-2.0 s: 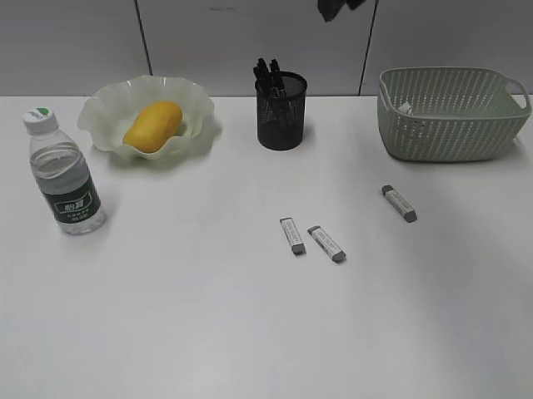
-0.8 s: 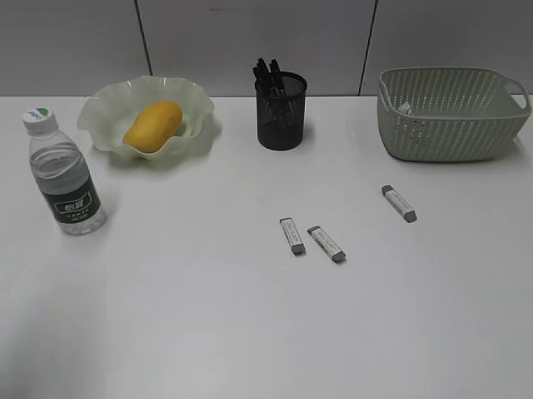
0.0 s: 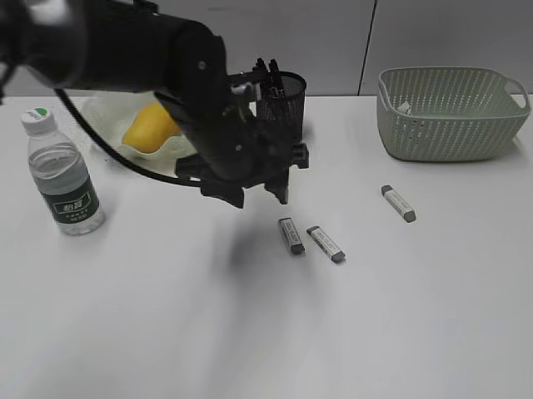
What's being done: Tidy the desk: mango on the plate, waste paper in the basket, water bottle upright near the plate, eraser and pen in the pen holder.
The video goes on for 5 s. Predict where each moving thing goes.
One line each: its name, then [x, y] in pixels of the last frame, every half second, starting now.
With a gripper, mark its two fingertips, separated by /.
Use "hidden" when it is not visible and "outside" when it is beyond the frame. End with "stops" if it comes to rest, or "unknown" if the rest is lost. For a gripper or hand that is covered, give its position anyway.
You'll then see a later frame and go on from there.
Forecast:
grey and white eraser: [292, 235] [292, 235] hidden hidden hidden [281, 55] [284, 126] stops
robot's left gripper: [242, 199]/[279, 194] [269, 230]/[298, 224] [273, 239]/[287, 236] [272, 154]/[283, 154] [270, 28]/[279, 28] [269, 54]/[282, 54] [226, 11]/[254, 11] [12, 40]/[52, 45] outside stops
robot's right gripper: outside outside outside outside outside outside outside outside outside outside [447, 169]/[487, 155]

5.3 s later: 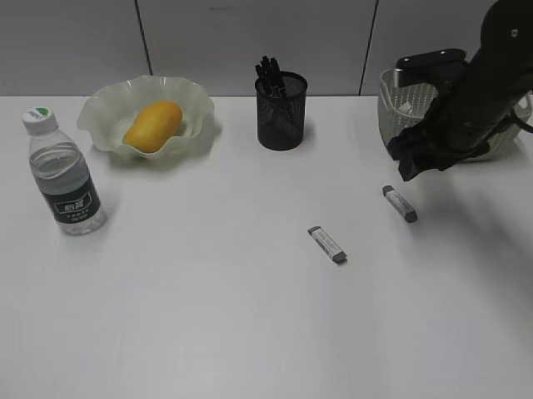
grey and white eraser: [399, 204] [399, 204] [352, 70] [292, 14] hidden hidden hidden hidden hidden hidden hidden
robot's left gripper: outside outside outside outside outside outside outside outside [173, 167]/[204, 165] [290, 213]/[320, 205] [306, 231]/[336, 223]
robot's right gripper: [404, 174]/[436, 165] [388, 209]/[410, 200] [343, 64]/[354, 62] [287, 20]/[298, 18] [273, 39]/[307, 32] [393, 109]/[435, 93] outside stops

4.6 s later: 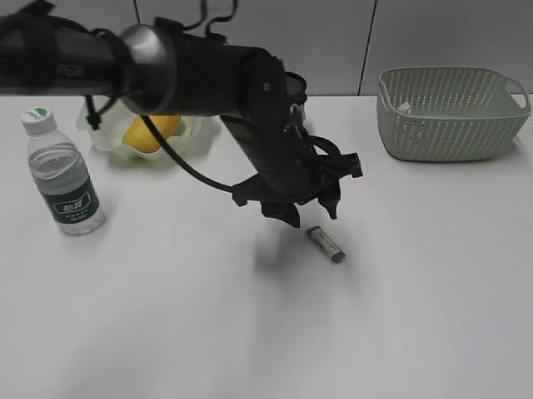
grey and white eraser: [326, 244] [326, 244] [326, 245] [302, 208] hidden hidden hidden hidden hidden hidden hidden
robot's left gripper: [296, 217]/[327, 209] [306, 232]/[335, 224] [319, 246]/[336, 241] [298, 213]/[308, 212] [292, 6]/[303, 4] [285, 44]/[294, 44] [261, 51]/[290, 49] outside outside outside outside

